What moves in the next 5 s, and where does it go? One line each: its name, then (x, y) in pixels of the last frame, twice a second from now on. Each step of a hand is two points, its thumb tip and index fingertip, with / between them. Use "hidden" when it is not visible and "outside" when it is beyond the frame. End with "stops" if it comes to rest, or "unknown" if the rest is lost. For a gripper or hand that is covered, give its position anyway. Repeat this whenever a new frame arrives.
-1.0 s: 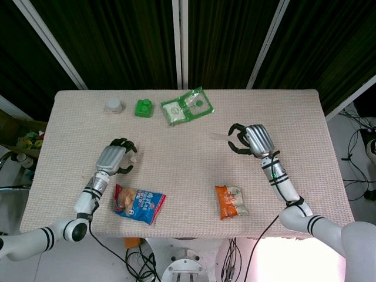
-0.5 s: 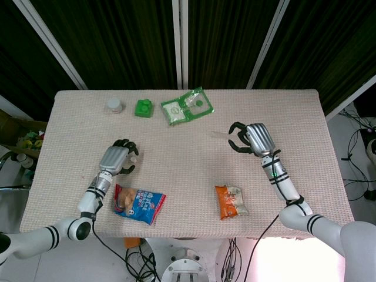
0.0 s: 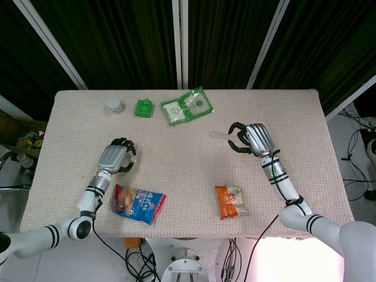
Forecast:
transparent test tube: (227, 136) (227, 136) (227, 138) (205, 145) (184, 151) (181, 150) (180, 149) stops
small white stopper: (133, 159) (133, 159) (133, 157) (142, 151) (154, 149) (157, 149) (159, 149) stops
left robot hand: (132, 163)/(135, 155) (133, 163)/(136, 156) (134, 160)/(135, 153) (141, 155)/(143, 148) (154, 153)/(156, 145) (156, 153)/(159, 145) (158, 153)/(160, 145) (160, 153)/(162, 145) (161, 153)/(163, 145) (161, 152)/(163, 144) (161, 151)/(164, 141)
right robot hand: (229, 140)/(229, 133) (229, 140)/(230, 133) (229, 142)/(230, 135) (208, 148)/(208, 141) (189, 154)/(188, 147) (185, 153)/(184, 146) (183, 153)/(183, 146) (183, 153)/(182, 146) stops

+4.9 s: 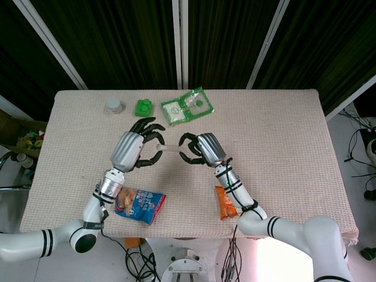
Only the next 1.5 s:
small white stopper: (161, 147) (158, 146) (164, 152) (161, 157)
left robot hand: (161, 151)/(163, 144) (160, 149)/(166, 132) (145, 149)/(149, 128) (135, 152)/(138, 131)
right robot hand: (180, 152)/(179, 145) (183, 152)/(182, 145) (188, 153)/(187, 147) (184, 158)/(184, 152)

